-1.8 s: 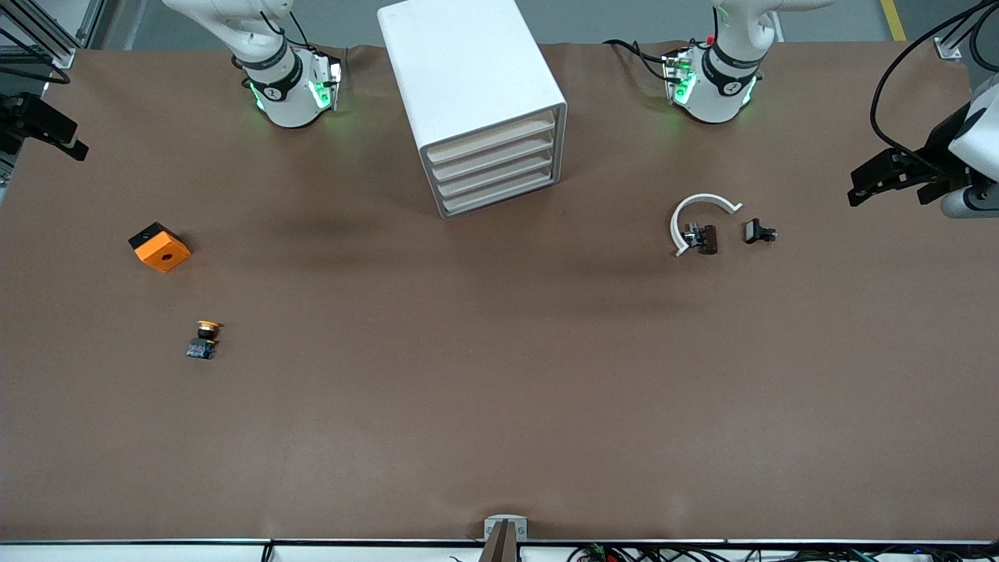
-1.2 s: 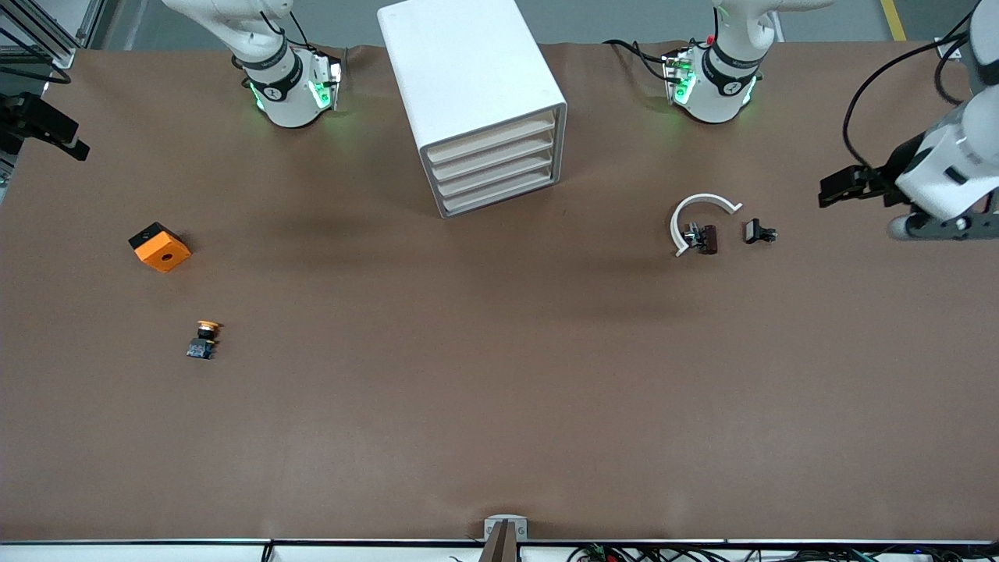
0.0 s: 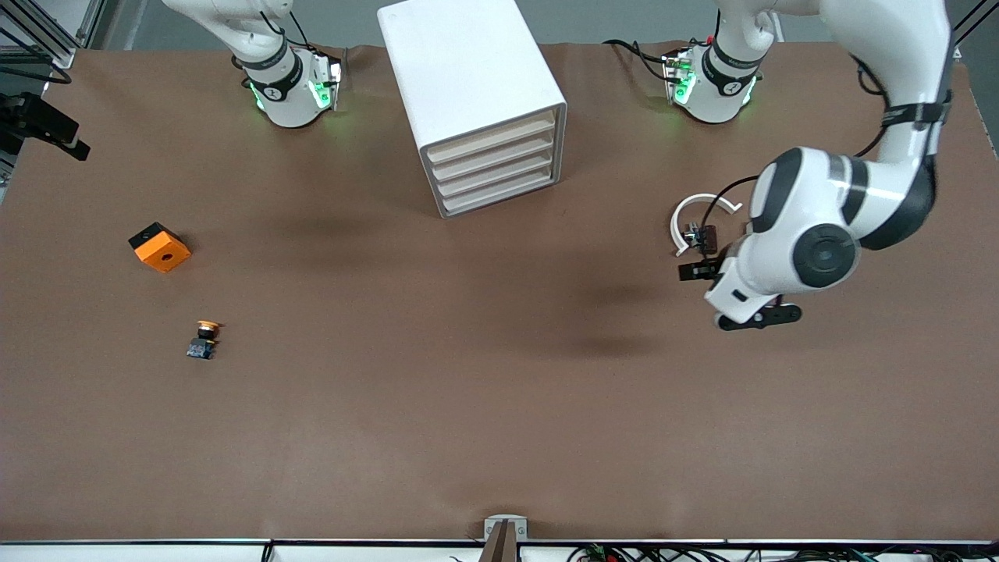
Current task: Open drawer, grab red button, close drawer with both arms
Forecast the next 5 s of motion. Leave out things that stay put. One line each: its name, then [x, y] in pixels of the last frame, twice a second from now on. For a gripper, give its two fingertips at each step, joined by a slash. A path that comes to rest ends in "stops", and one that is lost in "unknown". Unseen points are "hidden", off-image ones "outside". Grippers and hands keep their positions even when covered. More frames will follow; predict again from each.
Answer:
white drawer: [481, 109] [481, 109] [481, 109] [481, 109] [481, 109] [481, 109] [481, 109] [481, 109] [481, 109] [482, 113] [491, 141]
robot's left gripper: [691, 272]/[739, 265] [641, 276]/[683, 259] [602, 275]/[631, 244] [584, 276]/[597, 236] [567, 245]/[572, 208] [549, 214]/[553, 181] [533, 190]/[535, 166] [527, 171]/[529, 150] [526, 150]/[527, 141] [526, 147]/[526, 143] [535, 175]/[535, 171]
robot's right gripper: [22, 149]/[85, 155] [21, 149]/[85, 155] [21, 149]/[84, 154] [19, 147]/[82, 153] [16, 146]/[80, 153] [8, 145]/[71, 152] [9, 166]/[71, 171] [16, 195]/[77, 201] [31, 228]/[92, 228] [29, 230]/[90, 230] [38, 226]/[96, 237]

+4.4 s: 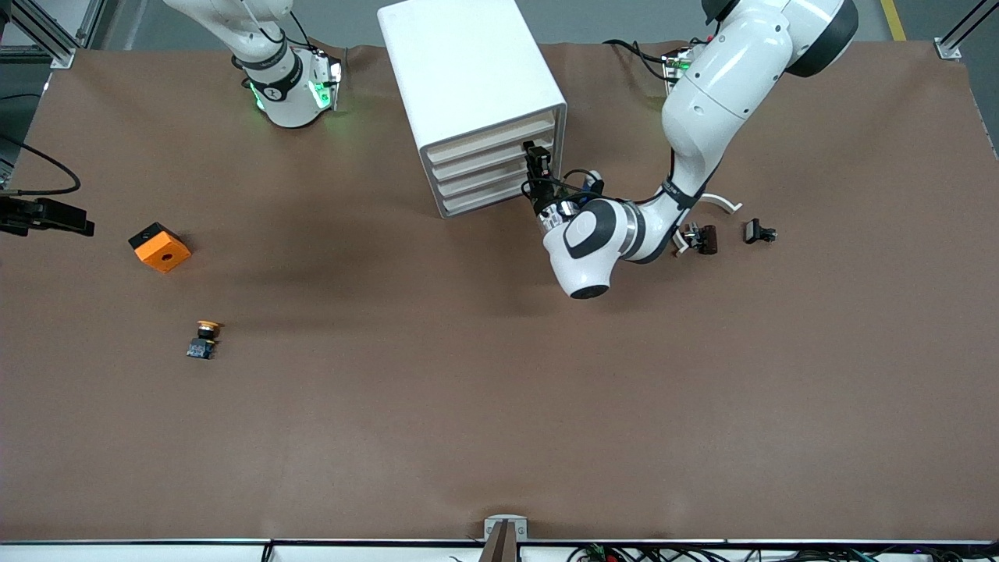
white drawer: [481, 109] [490, 137] [500, 165] [506, 184] stops
red push button: hidden hidden [504, 179] [512, 197] [513, 200] stops
robot's left gripper: [526, 147]/[526, 142] [533, 168]/[533, 164] [545, 200]/[546, 196] [557, 224]/[558, 215] [558, 238]/[561, 212] [570, 256]/[580, 218] [591, 278]/[617, 242] [598, 317]/[629, 289] [596, 325]/[631, 306] [591, 309]/[629, 297] [583, 309]/[624, 297]
robot's right gripper: [29, 229]/[90, 230] [37, 227]/[95, 236] [44, 225]/[100, 241] [156, 216]/[198, 249] [268, 200]/[308, 237] [405, 193]/[439, 228] [454, 174]/[488, 207] [499, 171]/[532, 200] [497, 182]/[534, 207] [492, 196]/[528, 219] [492, 198]/[527, 221]

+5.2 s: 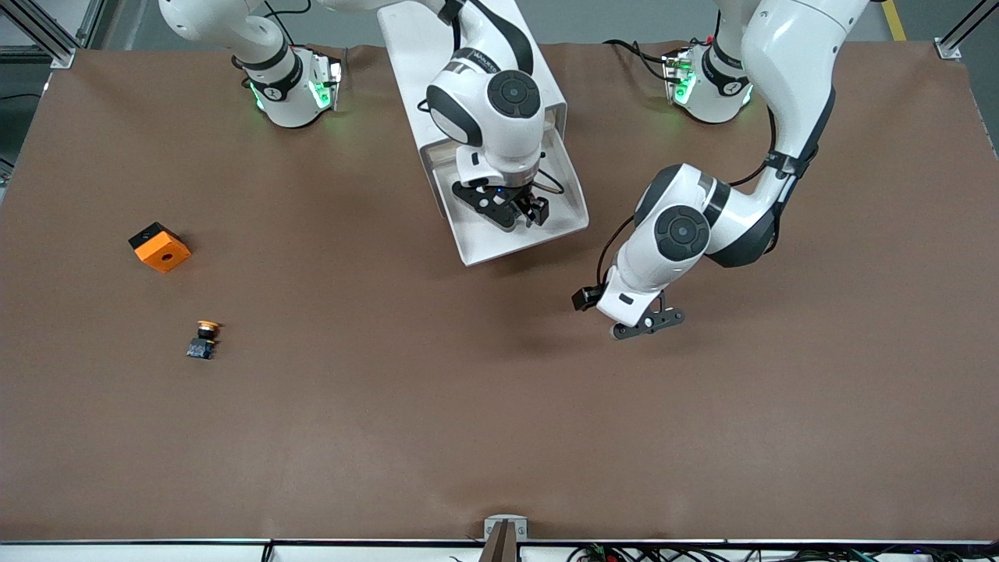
white drawer: [507, 190] [507, 190] [507, 190] [507, 190] [506, 189] [501, 174] [495, 152] [488, 130] [481, 109] stops
red push button: [514, 206] [514, 206] [516, 211] [478, 231] [370, 257] [276, 304] [259, 326] [253, 336] stops
robot's left gripper: [584, 306]/[625, 295] [588, 303]/[630, 293] [589, 302]/[631, 291] [576, 293]/[618, 283] [545, 268]/[587, 260] [520, 236]/[561, 226] [505, 214]/[544, 202] [487, 195]/[525, 179] [483, 178]/[520, 161] [479, 189]/[516, 171] [549, 265]/[590, 241]
robot's right gripper: [492, 199]/[528, 222] [502, 208]/[520, 219] [507, 211]/[523, 221] [482, 226]/[499, 237] [365, 253]/[386, 262] [262, 311]/[282, 317] [240, 343]/[257, 347] [233, 344]/[250, 348] [240, 347]/[256, 351] [229, 346]/[255, 353] [215, 346]/[255, 355]

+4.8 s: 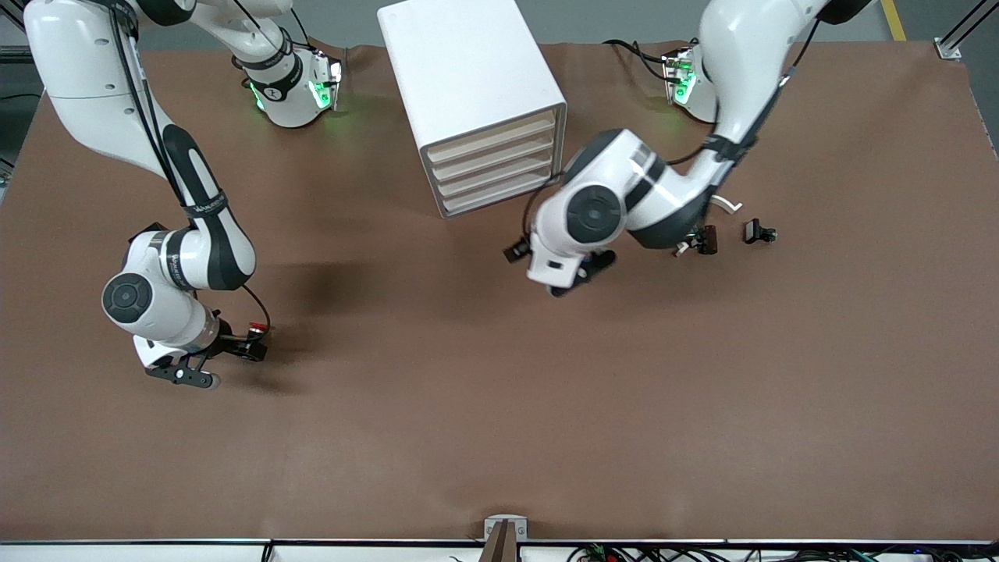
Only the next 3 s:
robot's left gripper: [516, 248]/[554, 224] [611, 249]/[659, 232] [717, 203]/[772, 199] [790, 152]/[847, 155] [814, 160]/[875, 163] [831, 183]/[895, 185] [835, 183]/[900, 186]
robot's right gripper: [218, 347]/[257, 356] [199, 340]/[240, 350] [144, 301]/[194, 308] [79, 251]/[136, 258] [43, 196]/[103, 203] [26, 190]/[85, 200] [5, 177]/[67, 189]

